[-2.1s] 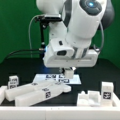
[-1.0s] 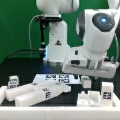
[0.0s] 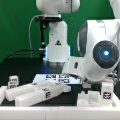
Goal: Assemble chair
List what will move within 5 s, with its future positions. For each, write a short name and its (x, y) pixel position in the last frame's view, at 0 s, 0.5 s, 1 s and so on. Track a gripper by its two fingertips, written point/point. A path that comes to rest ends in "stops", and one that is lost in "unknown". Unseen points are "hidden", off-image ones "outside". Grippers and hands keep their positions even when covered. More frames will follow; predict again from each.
white chair leg: (86, 82) (85, 80) (83, 64) (86, 61) (93, 61) (96, 69) (96, 75) (91, 81) (85, 86) (89, 89) (88, 91)
white chair leg: (107, 94) (107, 94) (107, 94) (107, 94) (107, 94) (108, 95) (111, 95) stops
gripper: (78, 79)/(93, 82) (82, 79)/(89, 81) (79, 60)/(87, 61) (80, 60)/(89, 61) (87, 57)/(97, 57) (91, 67)/(102, 67) (87, 71)/(97, 71) (77, 77)/(87, 78) (80, 82)/(90, 83) (82, 85)/(92, 85) (82, 87)/(92, 87)

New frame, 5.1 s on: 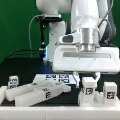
white chair leg: (88, 92) (86, 93) (85, 92) (85, 92) (86, 92) (87, 93) (88, 93) (88, 93) (88, 93) (87, 93) (86, 93)
gripper: (82, 88)/(92, 88) (80, 89)/(89, 90) (73, 88)/(94, 89) (73, 87)/(95, 87) (79, 87)/(90, 88) (82, 88)/(90, 90) (82, 88)/(90, 90) (77, 86)/(100, 87) (79, 87)/(98, 86) (84, 86)/(93, 87) (86, 85)/(91, 88)

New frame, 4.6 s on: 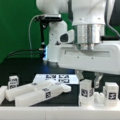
gripper: (84, 85)/(93, 87) (86, 86)/(91, 88) (79, 86)/(98, 88) (76, 88)/(99, 88) (82, 88)/(92, 88) (85, 86)/(92, 88) (87, 85)/(90, 88) (75, 85)/(94, 89) (78, 89)/(100, 91) (83, 89)/(92, 91) (85, 88)/(88, 91)

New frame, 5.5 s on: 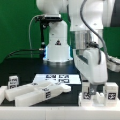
white chair leg: (87, 95) (87, 95) (87, 95) (87, 95) (87, 94) (85, 94) (85, 94) stops
gripper: (86, 87)/(91, 93) (79, 88)/(97, 93) (75, 89)/(98, 91) (82, 90)/(90, 91) (84, 88)/(86, 91) (85, 88)/(83, 91) (86, 84)/(84, 90) (88, 80)/(87, 86) (88, 74)/(97, 79) (84, 77)/(101, 80) (77, 78)/(98, 78)

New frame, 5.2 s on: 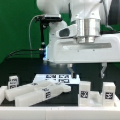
white chair leg: (85, 94) (85, 94) (85, 94) (85, 94) (85, 94) (81, 91) (76, 72) (79, 78) (79, 86) (77, 91) (75, 95)
white chair seat: (96, 102) (96, 102) (96, 102) (96, 102) (96, 102) (92, 100) (87, 77) (89, 78) (88, 79) (87, 81) (85, 84)
white chair leg: (109, 95) (109, 95) (109, 95) (109, 95) (109, 95) (106, 94) (100, 73) (103, 78) (102, 86) (100, 91) (97, 95)
gripper: (77, 78)/(98, 78) (69, 82)/(90, 83) (69, 97)/(90, 100) (74, 102)/(91, 104) (78, 103)/(80, 103) (73, 98)/(74, 98) (71, 78)/(72, 78) (72, 79)/(73, 79) (74, 78)/(75, 78) (71, 80)/(72, 80) (68, 87)/(69, 87)

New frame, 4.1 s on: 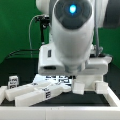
white chair leg: (79, 88) (77, 92) (74, 96) (74, 99) (83, 101) stops
white chair seat: (88, 79) (86, 82) (85, 84) (85, 87) (92, 88) (94, 88) stops
white chair leg: (101, 87) (99, 92) (97, 96) (97, 100) (105, 101) stops
gripper: (72, 77)/(73, 77) (71, 80)/(72, 80) (67, 87)/(68, 87) (71, 88)/(72, 88) (78, 90)/(79, 90) (75, 90)/(81, 90) (63, 92)/(86, 94) (39, 70)/(63, 71) (38, 72)/(61, 73) (33, 84)/(51, 86) (29, 88)/(44, 92)

